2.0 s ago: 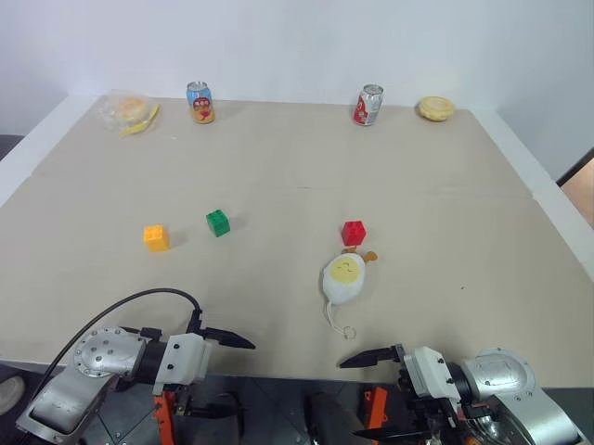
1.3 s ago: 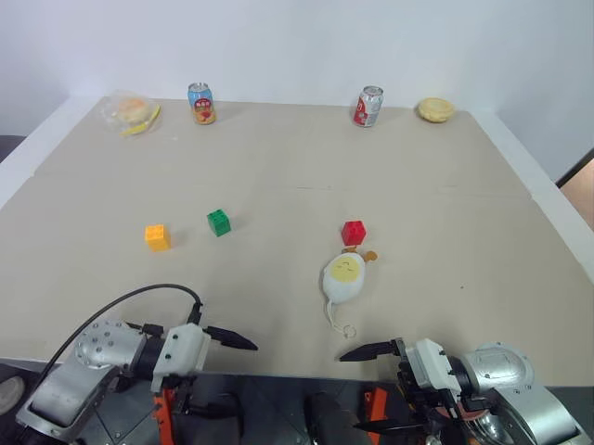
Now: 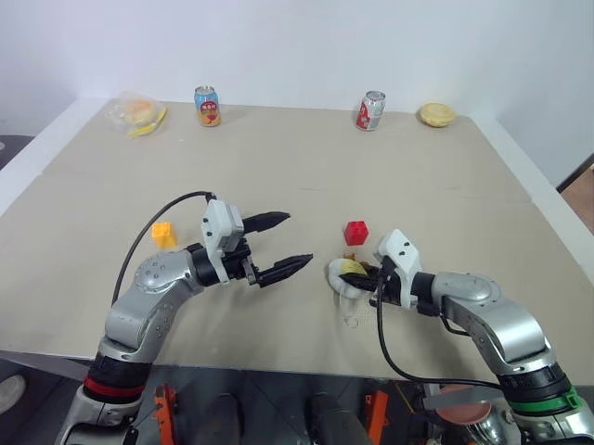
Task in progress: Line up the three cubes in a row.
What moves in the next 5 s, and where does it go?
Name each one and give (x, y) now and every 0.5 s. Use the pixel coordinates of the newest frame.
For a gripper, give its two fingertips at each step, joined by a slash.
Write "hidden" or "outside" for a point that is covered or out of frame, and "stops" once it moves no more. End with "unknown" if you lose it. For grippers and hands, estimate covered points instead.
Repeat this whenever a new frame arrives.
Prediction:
white and yellow egg plush keychain: (349, 276) (430, 213) (536, 248) (533, 256) (529, 257) stops
red cube: (354, 233) (354, 233) (354, 233) (354, 233) (354, 233) (354, 233) (355, 233) (355, 238) (352, 263) (348, 288) (347, 298)
left gripper: (291, 215)/(314, 255) (325, 192)/(349, 234) (375, 194)/(400, 236) (374, 196)/(399, 240) (328, 198)/(352, 237) (297, 203)/(319, 240) (294, 204)/(315, 240) (290, 209)/(310, 246) (283, 234)/(296, 275) (276, 259)/(282, 304) (250, 228)/(264, 264)
right gripper: (343, 262)/(339, 276) (422, 204)/(416, 207) (524, 236)/(512, 245) (555, 237)/(518, 232) (510, 199)/(466, 197) (423, 199)/(384, 203) (381, 214)/(359, 222) (354, 227)/(343, 240) (344, 250)/(339, 274) (333, 273)/(335, 307) (321, 248)/(319, 289)

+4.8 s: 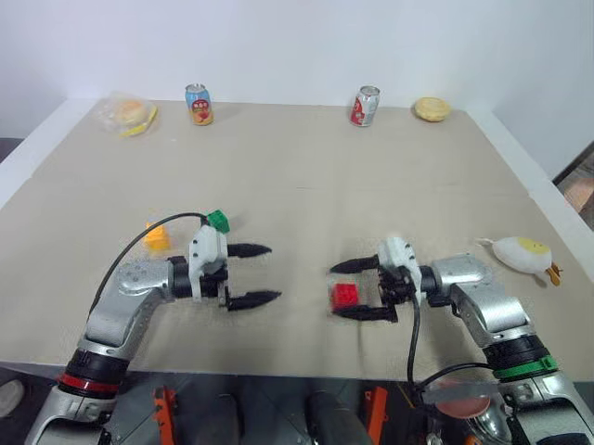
green cube: (218, 222) (218, 222) (219, 222) (221, 221) (267, 276) (288, 290) (297, 293) stops
left gripper: (272, 250)/(281, 293) (217, 195)/(239, 222) (218, 204)/(235, 225) (220, 212)/(233, 228) (273, 266)/(279, 288) (294, 279)/(299, 303) (303, 283)/(308, 306) (306, 278)/(310, 309) (253, 232)/(274, 260) (164, 210)/(203, 214) (148, 226)/(179, 226)
right gripper: (329, 271)/(331, 311) (310, 214)/(301, 255) (312, 212)/(301, 253) (314, 209)/(301, 249) (355, 237)/(347, 283) (362, 242)/(356, 289) (362, 242)/(355, 289) (361, 240)/(354, 287) (341, 223)/(335, 271) (305, 210)/(301, 256) (293, 212)/(290, 256)

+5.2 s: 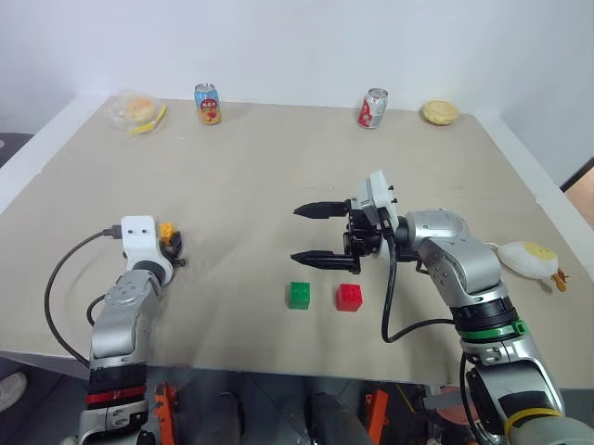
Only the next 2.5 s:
yellow cube: (162, 235) (243, 273) (246, 290) (247, 297) stops
left gripper: (153, 229)/(178, 231) (243, 266)/(258, 283) (253, 281)/(258, 305) (248, 248)/(259, 271) (239, 198)/(259, 219) (210, 164)/(243, 173)
right gripper: (292, 212)/(290, 257) (324, 238)/(328, 288) (331, 248)/(331, 300) (344, 234)/(338, 280) (358, 218)/(345, 256) (393, 196)/(365, 210)

